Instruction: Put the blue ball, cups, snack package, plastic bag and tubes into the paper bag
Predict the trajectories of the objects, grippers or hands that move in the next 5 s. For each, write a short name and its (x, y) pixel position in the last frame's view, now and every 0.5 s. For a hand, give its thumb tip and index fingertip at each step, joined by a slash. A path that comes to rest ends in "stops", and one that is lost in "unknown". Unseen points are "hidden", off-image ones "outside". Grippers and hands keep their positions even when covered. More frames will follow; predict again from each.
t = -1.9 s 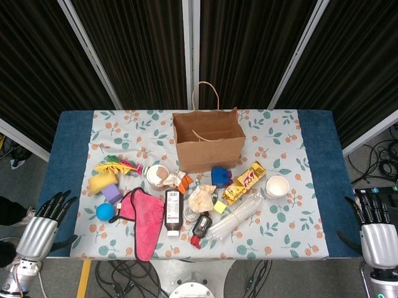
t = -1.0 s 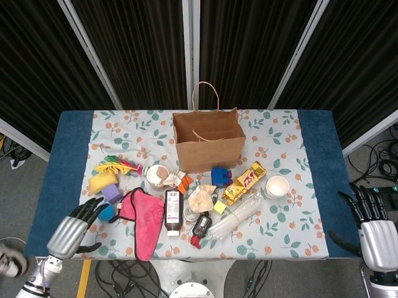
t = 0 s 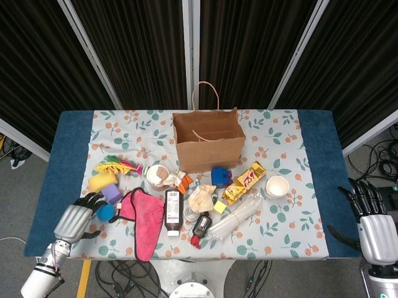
blue ball: (105, 212) (105, 212) (105, 212) (105, 212) (105, 212) (107, 212) (106, 211) (98, 203) (114, 163) (162, 133) (195, 128)
left robot hand: (101, 232)/(108, 202) (104, 229)/(110, 202) (104, 226)/(109, 202) (106, 226)/(111, 203) (108, 224)/(111, 203) (111, 224)/(114, 205) (112, 220)/(114, 204) (105, 213)/(106, 196) (121, 174)/(124, 155) (165, 144)/(173, 125) (196, 138)/(207, 118)
right robot hand: (328, 225)/(338, 187) (329, 225)/(339, 187) (329, 224)/(339, 186) (330, 223)/(341, 184) (330, 222)/(340, 183) (330, 221)/(340, 183) (331, 222)/(341, 183) (330, 223)/(341, 184) (339, 223)/(355, 185) (349, 221)/(366, 183) (351, 219)/(368, 181)

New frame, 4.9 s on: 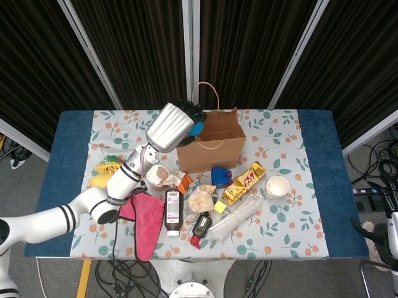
blue ball: (194, 127) (198, 135) (204, 139) hidden hidden hidden hidden hidden hidden hidden hidden
white paper cups: (277, 188) (277, 188) (277, 188) (277, 188) (277, 188) (277, 188) (279, 185) (284, 159) (267, 122) (229, 122) hidden
left robot hand: (195, 138)/(206, 118) (199, 139)/(213, 116) (198, 137)/(215, 111) (137, 152)/(143, 124) (94, 166)/(93, 135) (85, 173)/(82, 143) (80, 178)/(76, 148) (75, 182)/(70, 152) (72, 184)/(67, 153) stops
right robot hand: (351, 219)/(368, 181) (352, 217)/(369, 180) (351, 217)/(368, 180) (331, 214)/(344, 173) (305, 208)/(315, 167) (281, 201)/(285, 166) (275, 194)/(277, 169) (278, 170)/(282, 149) (260, 136)/(265, 112) (227, 132)/(230, 100) (238, 135)/(245, 91)

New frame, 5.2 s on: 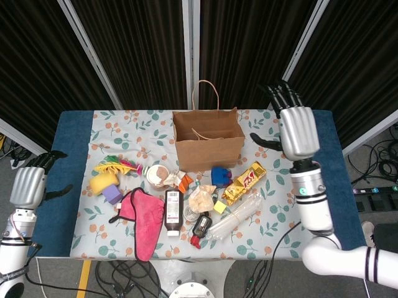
gold snack package: (244, 183) (244, 183) (244, 183) (244, 183) (244, 183) (252, 180) (268, 158) (269, 118) (246, 101) (223, 111) (218, 115)
left robot hand: (72, 185)/(68, 155) (76, 189)/(72, 160) (74, 190)/(69, 161) (74, 188)/(72, 159) (73, 188)/(71, 159) (77, 188)/(74, 160) (80, 191)/(77, 162) (78, 190)/(74, 160) (73, 187)/(68, 157) (68, 185)/(61, 155) (65, 183)/(57, 153)
right robot hand: (251, 134)/(259, 86) (295, 182)/(285, 148) (270, 184)/(259, 168) (257, 183)/(245, 167) (249, 186)/(240, 171) (259, 183)/(249, 167) (278, 163)/(269, 142) (278, 128)/(268, 104) (250, 113)/(235, 90) (233, 121)/(210, 99) (233, 123)/(210, 96)

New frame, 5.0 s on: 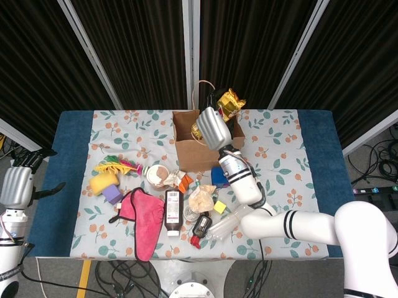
gold snack package: (218, 115) (210, 140) (211, 142) (211, 142) (211, 142) (211, 142) (211, 142) (211, 142) (211, 142) hidden (211, 142)
plastic bag with beige contents: (201, 199) (201, 199) (201, 199) (201, 199) (201, 199) (200, 199) (200, 199) (200, 202) (186, 198) (190, 144) (204, 113)
right robot hand: (233, 123)/(210, 96) (234, 124)/(206, 100) (239, 121)/(213, 95) (253, 176)/(242, 144) (227, 213)/(216, 182) (202, 217)/(187, 184) (200, 212)/(188, 180) (200, 213)/(196, 198) (193, 212)/(184, 195) (201, 166)/(190, 142) (209, 129)/(206, 108)

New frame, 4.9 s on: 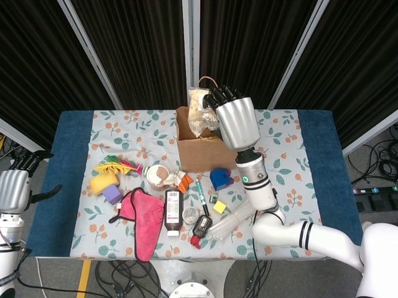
plastic bag with beige contents: (203, 112) (207, 120) (196, 137) stops
bundle of clear tubes: (234, 218) (234, 218) (234, 218) (234, 218) (234, 218) (234, 218) (234, 218) (234, 218) (234, 217) (226, 210) (191, 170)
left robot hand: (62, 185)/(53, 155) (64, 185)/(57, 155) (65, 186)/(58, 156) (71, 189)/(66, 159) (77, 197)/(74, 167) (73, 206)/(72, 177) (63, 204)/(60, 175) (62, 203)/(58, 175) (59, 203)/(56, 174) (65, 202)/(62, 173) (68, 199)/(65, 170)
right robot hand: (209, 129)/(205, 107) (211, 129)/(212, 107) (213, 126)/(215, 91) (277, 146)/(276, 111) (272, 227)/(252, 204) (248, 233)/(223, 213) (239, 232)/(215, 215) (230, 233)/(212, 220) (228, 233)/(213, 222) (222, 227)/(208, 214) (198, 194)/(179, 169)

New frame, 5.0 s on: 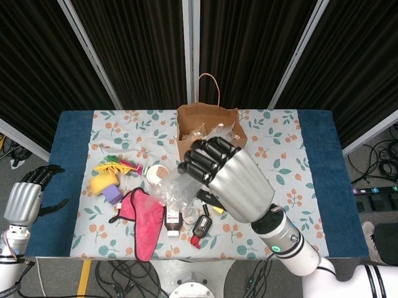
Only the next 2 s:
bundle of clear tubes: (191, 170) (195, 114) (206, 110) (201, 125) (197, 130)
right robot hand: (198, 194)/(179, 169) (193, 127)/(196, 95) (202, 118)/(212, 92) (203, 124)/(217, 76) (260, 156)/(266, 110)

